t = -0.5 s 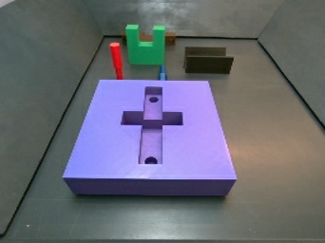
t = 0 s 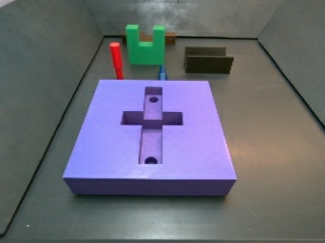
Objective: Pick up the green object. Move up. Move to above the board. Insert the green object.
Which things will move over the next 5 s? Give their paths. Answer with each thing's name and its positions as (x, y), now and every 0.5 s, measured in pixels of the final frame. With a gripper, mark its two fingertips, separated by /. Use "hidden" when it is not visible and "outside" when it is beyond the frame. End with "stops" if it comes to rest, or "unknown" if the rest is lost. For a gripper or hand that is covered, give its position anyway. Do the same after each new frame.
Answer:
green U-shaped block: (146, 46) (146, 46) (146, 46) (146, 46) (146, 45) (146, 45) (146, 45) (145, 28) (144, 8) hidden hidden
gripper: (178, 0)/(144, 0) (182, 23)/(150, 23) (177, 30)/(146, 29) (175, 39)/(146, 38) (166, 43)/(152, 42) (165, 42)/(152, 42) (165, 42)/(151, 41) (167, 40)/(153, 40) (167, 1)/(151, 0) outside outside

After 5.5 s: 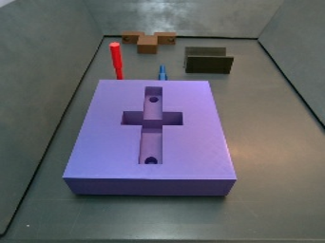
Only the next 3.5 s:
green U-shaped block: hidden hidden (134, 12) (142, 37) (150, 61) (151, 79) (150, 89) (149, 100)
gripper: outside outside (189, 7)/(157, 5) (194, 41)/(165, 40) (194, 59)/(167, 59) (188, 73)/(163, 74) (186, 81)/(161, 83) (183, 95)/(159, 97)

